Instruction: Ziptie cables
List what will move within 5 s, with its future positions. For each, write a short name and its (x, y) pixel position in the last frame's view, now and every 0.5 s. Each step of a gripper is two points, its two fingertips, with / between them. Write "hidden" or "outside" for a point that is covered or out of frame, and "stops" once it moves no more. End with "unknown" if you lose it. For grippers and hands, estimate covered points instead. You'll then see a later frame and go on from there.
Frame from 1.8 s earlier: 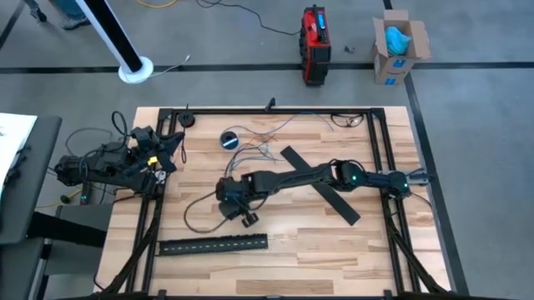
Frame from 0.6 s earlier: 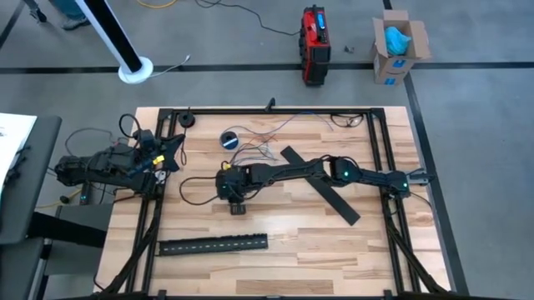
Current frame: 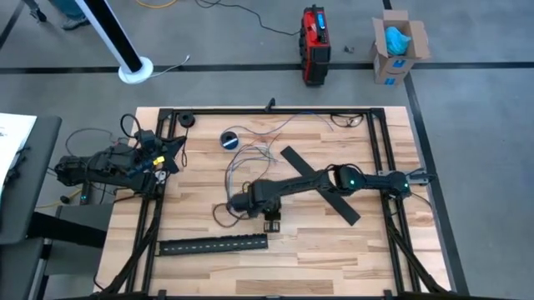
bundle of thin cables: (249, 161) (249, 161) (249, 161) (249, 161) (250, 161) (253, 162) (259, 165) (263, 167) stops
right gripper: (244, 200)/(256, 200) (231, 180)/(243, 183) (224, 176)/(236, 179) (225, 179)/(235, 181) (229, 180)/(235, 181) (237, 182)/(239, 182) (249, 183)/(251, 184) (259, 186)/(262, 187) (260, 189)/(263, 190) (262, 193)/(265, 194) (265, 196)/(270, 198)

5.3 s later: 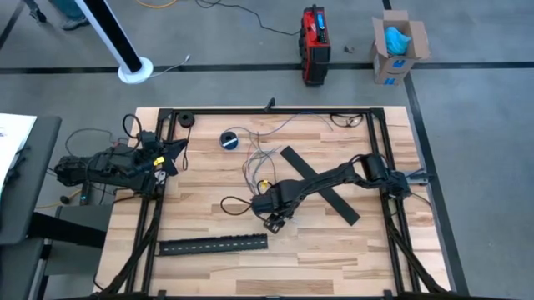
bundle of thin cables: (263, 167) (263, 167) (255, 156) (259, 142) (267, 135) (269, 134) (275, 134) (282, 136) (284, 137) (287, 138) (287, 141)
black zip tie: (187, 142) (187, 140) (187, 140) (202, 151) (214, 162) (227, 170) (254, 177) (280, 181) (286, 169) (282, 154) (277, 142)
left gripper: (187, 139)/(188, 142) (187, 138)/(188, 141) (187, 138)/(188, 141) (201, 150)/(202, 153) (214, 161)/(214, 163) (228, 167)/(228, 170) (256, 174)/(256, 177) (281, 179)/(281, 182) (286, 168)/(286, 170) (282, 152)/(282, 154) (277, 140)/(277, 143)
right gripper: (267, 198)/(272, 201) (269, 199)/(271, 201) (255, 173)/(257, 173) (255, 147)/(257, 146) (263, 138)/(264, 136) (274, 146)/(276, 144) (286, 144)/(288, 142) (301, 145)/(303, 143) (304, 144)/(306, 142) (301, 151)/(304, 150) (293, 157)/(295, 155)

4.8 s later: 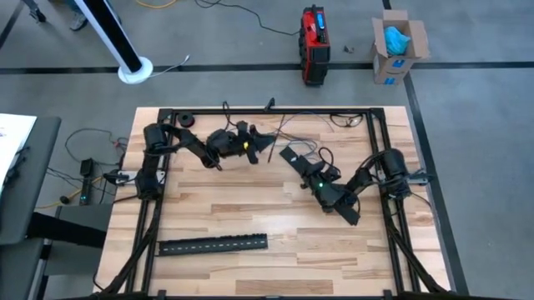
bundle of thin cables: (290, 140) (283, 143) (284, 145) (284, 147) (285, 148) stops
black zip tie: (276, 138) (279, 148) (281, 150) (284, 152) (285, 153) (285, 153) (285, 154) (285, 154) (285, 154) (285, 152) (285, 157)
left gripper: (276, 137)/(276, 139) (279, 146)/(279, 148) (281, 148)/(281, 151) (284, 151)/(284, 154) (285, 152)/(285, 154) (285, 152)/(285, 155) (285, 152)/(285, 155) (285, 152)/(285, 155) (285, 153)/(285, 155) (285, 152)/(285, 154) (286, 156)/(286, 158)
right gripper: (300, 157)/(302, 155) (282, 157)/(285, 156) (277, 164)/(279, 162) (271, 170)/(273, 167) (270, 172)/(272, 169) (270, 173)/(272, 171) (270, 175)/(271, 172) (260, 183)/(261, 181) (274, 185)/(278, 183) (281, 168)/(289, 167) (282, 168)/(291, 170)

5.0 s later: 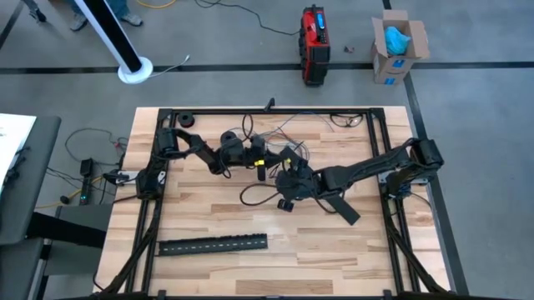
black zip tie: (285, 157) (285, 158) (285, 158) (285, 158) (285, 157) (285, 157) (285, 157) (285, 160) (285, 165) (284, 170) (283, 174)
left gripper: (286, 156)/(286, 158) (286, 157)/(286, 160) (286, 157)/(286, 159) (286, 156)/(286, 159) (285, 156)/(285, 158) (285, 156)/(285, 158) (285, 156)/(285, 158) (285, 159)/(285, 162) (285, 164)/(285, 166) (285, 170)/(284, 172) (283, 174)/(282, 176)
right gripper: (282, 168)/(291, 170) (275, 177)/(285, 178) (276, 175)/(286, 176) (278, 174)/(286, 175) (281, 173)/(285, 174) (281, 173)/(285, 174) (281, 173)/(285, 173) (281, 175)/(285, 175) (281, 177)/(285, 177) (281, 180)/(285, 179) (279, 183)/(286, 181)

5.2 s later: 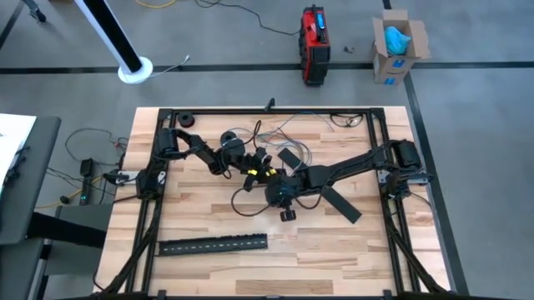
black zip tie: (282, 175) (280, 178) (279, 175) (278, 172) (277, 168) (273, 166) (268, 163) (264, 160) (266, 159) (266, 166) (268, 168)
left gripper: (282, 174)/(281, 177) (281, 176)/(280, 178) (280, 172)/(280, 175) (279, 169)/(279, 172) (278, 166)/(278, 168) (273, 163)/(273, 166) (268, 161)/(268, 163) (264, 158)/(264, 161) (266, 156)/(266, 159) (266, 162)/(267, 166) (262, 175)/(263, 180)
right gripper: (278, 183)/(287, 182) (291, 176)/(302, 176) (293, 175)/(304, 175) (295, 174)/(305, 174) (296, 172)/(307, 173) (288, 169)/(297, 167) (280, 165)/(288, 162) (271, 162)/(278, 156) (273, 157)/(281, 152) (278, 162)/(288, 162) (290, 166)/(300, 169)

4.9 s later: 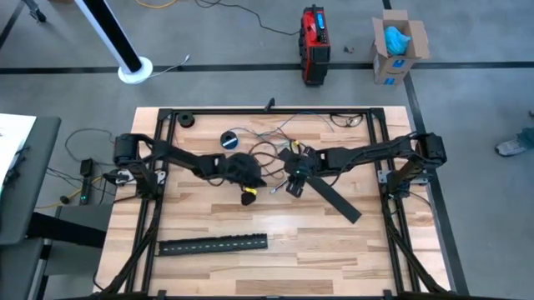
black zip tie: (268, 168) (268, 168) (268, 168) (268, 168) (268, 168) (268, 168) (264, 164) (251, 169) (237, 172) stops
white plastic bag: hidden hidden (442, 15) (409, 37) stops
left gripper: (264, 180)/(266, 185) (258, 157)/(254, 162) (262, 144)/(255, 153) (272, 148)/(263, 157) (271, 152)/(265, 159) (270, 156)/(267, 160) (264, 158)/(262, 160) (251, 166)/(250, 167) (241, 172)/(239, 173) stops
right gripper: (287, 165)/(297, 168) (299, 171)/(310, 172) (304, 174)/(315, 175) (305, 178)/(316, 178) (306, 182)/(317, 184) (307, 187)/(318, 189) (304, 188)/(315, 189) (296, 181)/(307, 179) (287, 179)/(297, 174) (280, 182)/(290, 176) (278, 180)/(285, 175)

